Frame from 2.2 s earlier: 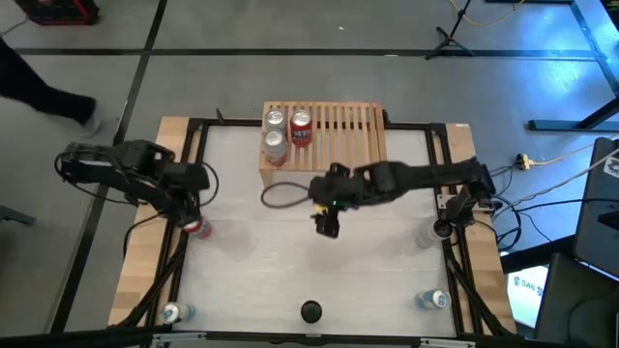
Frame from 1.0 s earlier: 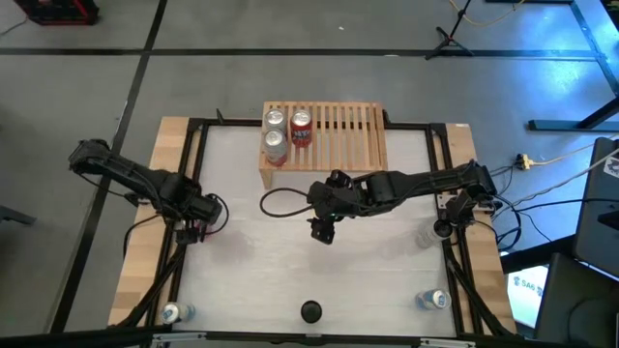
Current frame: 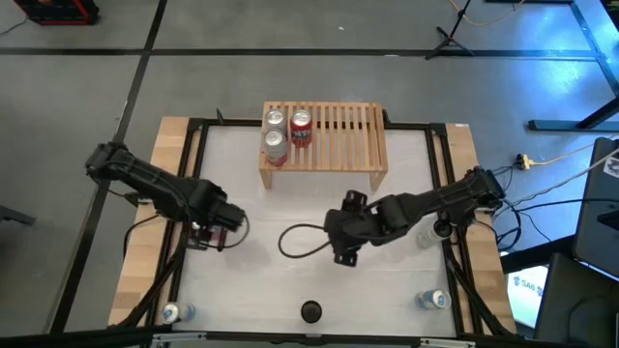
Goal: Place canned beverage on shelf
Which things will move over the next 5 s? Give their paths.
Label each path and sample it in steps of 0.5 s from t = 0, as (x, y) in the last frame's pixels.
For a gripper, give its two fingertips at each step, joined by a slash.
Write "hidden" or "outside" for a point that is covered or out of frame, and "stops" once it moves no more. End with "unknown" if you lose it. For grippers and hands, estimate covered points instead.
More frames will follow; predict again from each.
red soda can: (207, 231) (256, 245) (275, 248) stops
robot's left gripper: (210, 216)/(206, 234) (259, 228)/(254, 246) (277, 236)/(272, 255) (276, 236)/(270, 258) (287, 228)/(283, 255) (259, 208)/(259, 240) (231, 223)/(231, 252) (231, 231)/(231, 257) stops
robot's right gripper: (332, 241)/(338, 216) (363, 244)/(370, 220) (368, 245)/(374, 222) (368, 248)/(372, 225) (366, 249)/(371, 225) (342, 252)/(347, 229) (293, 258)/(295, 230) (274, 260)/(277, 232) (269, 255)/(273, 229) (269, 261)/(271, 235) (264, 254)/(267, 236)

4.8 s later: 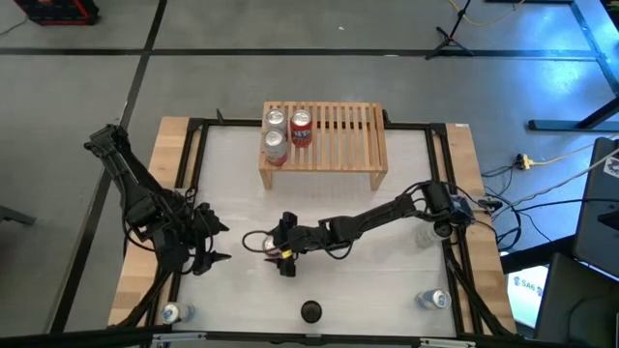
red soda can: (275, 248) (277, 244) hidden (294, 195) (299, 180) (325, 173) (327, 172) (318, 165) (309, 155) (303, 149) (303, 148)
robot's right gripper: (264, 259)/(267, 235) (266, 250)/(270, 232) (267, 238)/(271, 218) (279, 204)/(286, 182) (286, 183)/(295, 162) (314, 180)/(320, 159) (318, 175)/(325, 156) (297, 163)/(305, 146) (291, 151)/(301, 135) (292, 149)/(303, 132) (290, 149)/(304, 130)

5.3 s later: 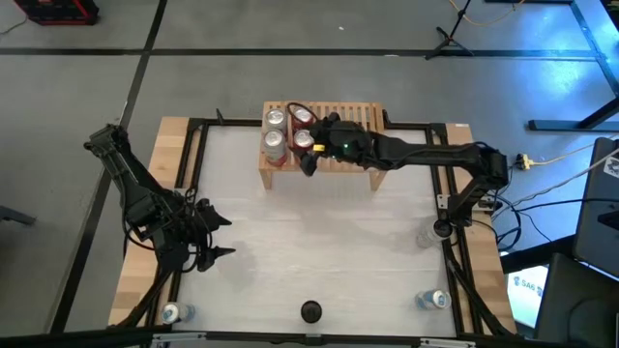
clear bottle with black cap: (433, 233) (433, 233) (433, 233) (433, 233) (433, 233) (433, 233) (433, 233) (429, 232) (405, 225) (360, 191) (342, 141)
robot's right gripper: (289, 146)/(303, 127) (291, 141)/(303, 120) (322, 188)/(332, 163) (375, 206)/(393, 188) (417, 219)/(435, 208) (429, 226)/(447, 212) (430, 235)/(447, 220) (435, 238)/(449, 224) (412, 233)/(420, 222) (372, 193)/(381, 180) (356, 142)/(363, 128)

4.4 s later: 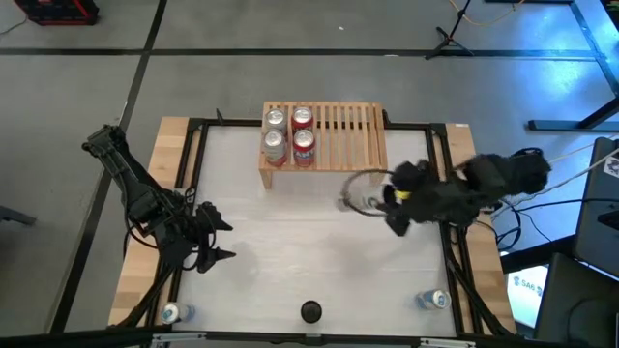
clear bottle with black cap: (364, 201) (346, 151) (344, 132) (344, 128) (342, 128) (338, 127) (334, 126) (342, 126) stops
robot's left gripper: (234, 230)/(236, 254) (234, 226)/(238, 249) (236, 221)/(240, 244) stops
robot's right gripper: (379, 202)/(388, 189) (357, 148)/(364, 134) (365, 125)/(372, 111) (356, 126)/(361, 113) (354, 130)/(360, 116) (347, 127)/(353, 114) (342, 125)/(347, 112) (351, 124)/(357, 110) (343, 127)/(348, 112) (350, 127)/(355, 112) (352, 129)/(357, 114)

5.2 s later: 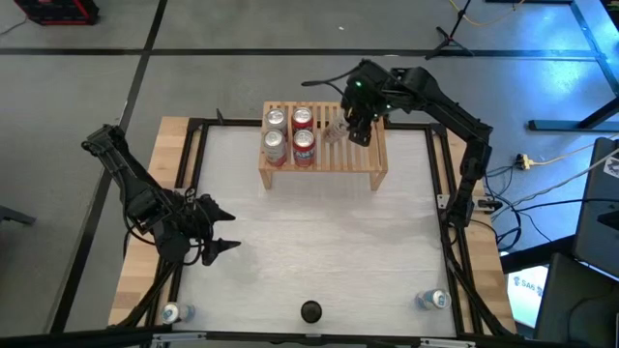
clear bottle with black cap: (339, 127) (332, 127) (349, 129) (347, 168) (340, 206) (327, 224) (324, 229) stops
robot's left gripper: (237, 219)/(241, 243) (237, 219)/(241, 243) (238, 220)/(242, 244) (237, 223)/(241, 246) (237, 225)/(241, 249) (248, 233)/(253, 256) (249, 243)/(252, 266) (249, 242)/(252, 266) (248, 244)/(250, 267) (235, 235)/(236, 259) (226, 229)/(227, 253)
robot's right gripper: (349, 128)/(354, 113) (342, 127)/(347, 112) (358, 130)/(364, 115) (360, 166)/(367, 150) (355, 208)/(362, 190) (334, 233)/(337, 216) (324, 232)/(326, 215) (320, 234)/(323, 213) (311, 234)/(316, 215) (314, 227)/(321, 208) (328, 216)/(338, 199)

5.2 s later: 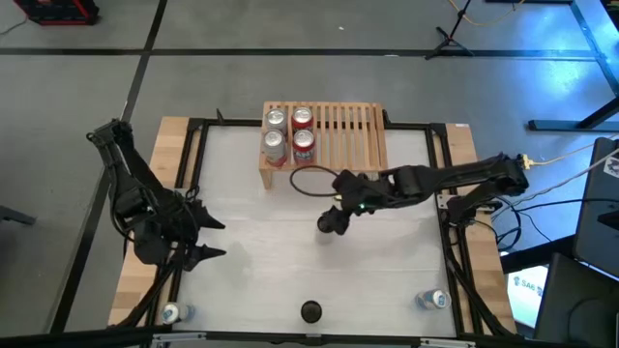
robot's left gripper: (226, 229)/(226, 253) (226, 228)/(227, 251) (226, 227)/(228, 251) (226, 228)/(228, 251) (225, 231)/(226, 255) (225, 232)/(226, 255) (229, 224)/(232, 246) stops
robot's right gripper: (324, 214)/(335, 200) (319, 230)/(329, 214) (318, 230)/(331, 216) (318, 226)/(330, 211) (347, 253)/(355, 234) (335, 248)/(345, 231) (325, 233)/(337, 218) (318, 238)/(327, 221) (315, 230)/(330, 210) (312, 220)/(327, 204) (306, 222)/(315, 209)

